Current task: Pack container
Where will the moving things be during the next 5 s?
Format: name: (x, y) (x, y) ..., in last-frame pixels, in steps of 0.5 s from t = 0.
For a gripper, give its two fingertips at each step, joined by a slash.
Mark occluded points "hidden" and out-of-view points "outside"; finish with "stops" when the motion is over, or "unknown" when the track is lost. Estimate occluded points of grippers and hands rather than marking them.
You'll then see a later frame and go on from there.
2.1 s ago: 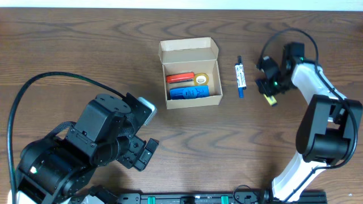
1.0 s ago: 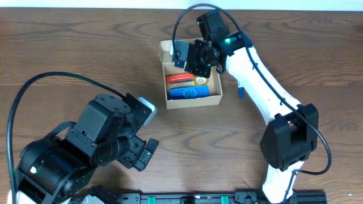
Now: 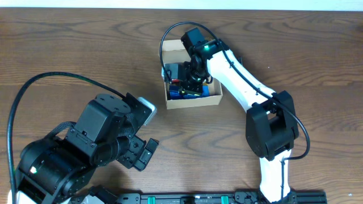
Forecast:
robot's right gripper: (181, 93)/(181, 88) (181, 97)/(181, 86) (178, 91)/(180, 80) (203, 60)/(210, 49) (249, 50)/(262, 44) (249, 64)/(264, 60) (242, 71)/(257, 67) (242, 68)/(259, 65) (242, 73)/(257, 70) (244, 74)/(258, 71) (242, 74)/(255, 71)

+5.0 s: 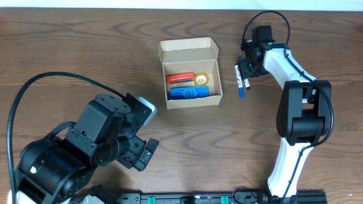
black-capped marker: (244, 73) (246, 73) (245, 73) (246, 70) (244, 49) (234, 39) (193, 70) (189, 86) (187, 90) stops
robot's right gripper: (242, 74)/(255, 71) (241, 73)/(250, 71) (242, 72)/(249, 71) (244, 72)/(247, 71) (248, 55)/(250, 55) (223, 36)/(224, 35) (193, 72)/(193, 70) (189, 87)/(189, 85) (187, 92)/(187, 90) (188, 95)/(186, 87) (187, 71)/(189, 61)

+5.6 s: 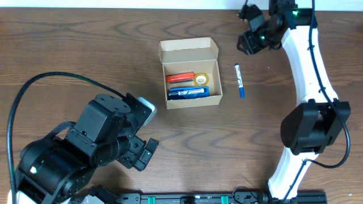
blue-capped marker: (239, 80) (239, 80) (239, 80) (239, 80) hidden hidden hidden (186, 79) (188, 82) (189, 85) (189, 86)
robot's left gripper: (129, 122)/(156, 144) (129, 122)/(156, 144) (129, 122)/(156, 144) (129, 122)/(156, 144) (129, 122)/(156, 144) (129, 122)/(156, 144) (129, 122)/(156, 144) (129, 122)/(156, 144) (129, 122)/(156, 144) (129, 122)/(156, 144) (121, 98)/(154, 115)
robot's right gripper: (238, 48)/(249, 43) (238, 73)/(250, 72) (234, 82)/(246, 81) (238, 82)/(242, 81) (240, 78)/(242, 78) (228, 28)/(230, 28) (188, 69)/(188, 67) (189, 79)/(189, 77) (190, 80)/(189, 72) (190, 60)/(190, 60) (225, 39)/(225, 39)

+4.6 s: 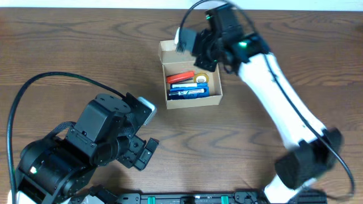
cardboard box with lid: (191, 74) (191, 74) (191, 74) (191, 74) (191, 74) (190, 72) (188, 66) (189, 61) (190, 65) (190, 73) (190, 82)
robot's left gripper: (128, 121)/(156, 143) (117, 89)/(151, 104) (115, 54)/(145, 58) (140, 50)/(157, 50) (158, 55)/(159, 55) (160, 56)/(161, 56) (164, 50)/(164, 50) (161, 43)/(162, 42) (163, 33)/(163, 33) (164, 42)/(164, 42) (159, 55)/(159, 55)
robot's right gripper: (192, 52)/(192, 52) (232, 39)/(232, 39) (234, 43)/(234, 43) (230, 50)/(230, 50) (225, 57)/(225, 57) (216, 56)/(216, 56) (209, 51)/(209, 51) (209, 43)/(209, 43) (212, 31)/(212, 31) (210, 47)/(210, 47) (216, 48)/(216, 48)

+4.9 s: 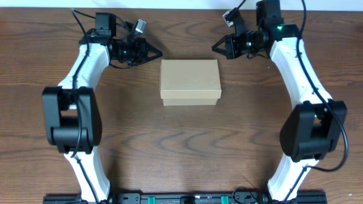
robot's left gripper: (161, 54)/(161, 54) (163, 71)/(163, 71) (166, 83)/(167, 83) (167, 89)/(167, 89) (156, 94)/(157, 94) (140, 118)/(140, 118) (129, 128)/(149, 138) (125, 127)/(153, 140) (121, 124)/(150, 137) (96, 108)/(127, 111) (100, 118)/(128, 119)
robot's right gripper: (213, 48)/(213, 48) (216, 66)/(216, 66) (209, 88)/(209, 88) (208, 94)/(208, 94) (214, 77)/(214, 77) (251, 104)/(251, 104) (239, 142)/(264, 132) stops

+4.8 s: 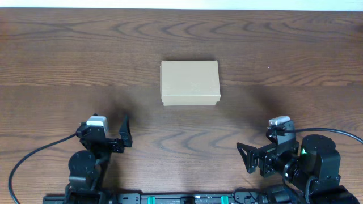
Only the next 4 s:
robot's right gripper: (237, 144)/(265, 134) (237, 144)/(265, 134) (237, 144)/(265, 134) (237, 144)/(265, 134) (237, 145)/(265, 135) (236, 133)/(264, 123) (224, 139)/(249, 126) stops

